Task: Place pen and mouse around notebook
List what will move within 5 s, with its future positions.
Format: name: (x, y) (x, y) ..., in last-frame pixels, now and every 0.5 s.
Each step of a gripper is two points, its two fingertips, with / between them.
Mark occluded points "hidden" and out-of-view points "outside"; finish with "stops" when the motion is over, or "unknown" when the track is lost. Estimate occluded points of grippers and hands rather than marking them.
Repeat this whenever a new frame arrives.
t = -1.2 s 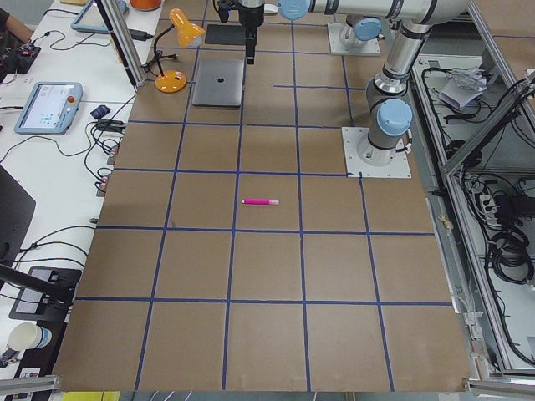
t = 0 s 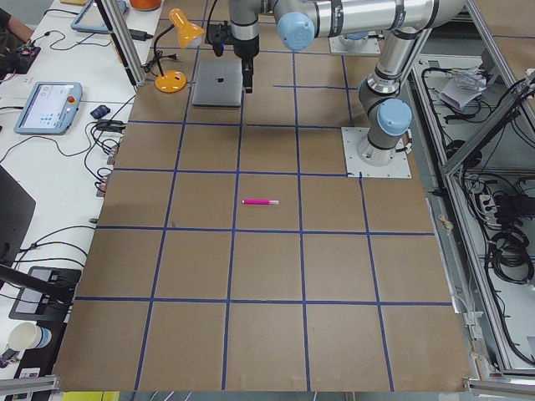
pink pen: (260, 202) (260, 202) (260, 202) (260, 202) (260, 202) (260, 203) (259, 203) (260, 191) (261, 162) (265, 127) (267, 99)
white computer mouse: (267, 9) (267, 9) (267, 9) (267, 9) (267, 9) (267, 7) (266, 3) (254, 6) (229, 17) (225, 25) (226, 30)
robot's left gripper: (250, 93)/(250, 75) (255, 165)/(249, 146) (267, 204)/(264, 185) (264, 213)/(260, 193) (263, 212)/(260, 193) (263, 211)/(260, 194) (262, 207)/(261, 201) (259, 201)/(258, 197) (264, 165)/(261, 162) (267, 126)/(264, 125) (268, 96)/(265, 95)
robot's right gripper: outside outside outside outside (265, 9)/(265, 2) (266, 14)/(266, 7) (268, 13)/(268, 7) (250, 2)/outside (225, 21)/(226, 14) (224, 35)/(226, 28) (225, 34)/(226, 27)

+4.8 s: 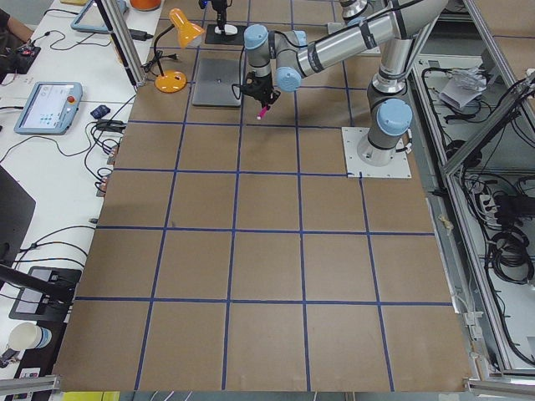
pink pen: (267, 107) (267, 90) (266, 82) stops
robot's left gripper: (268, 109)/(265, 108) (270, 87)/(266, 86) (269, 83)/(265, 82) (267, 83)/(263, 82) (269, 84)/(265, 84) (272, 80)/(257, 79) (266, 81)/(248, 74) (261, 84)/(247, 70) (262, 76)/(258, 59) (248, 72)/(248, 55) (240, 72)/(241, 55)
robot's right gripper: (225, 35)/(226, 29) (222, 30)/(224, 20) (229, 5)/outside outside outside outside outside stops

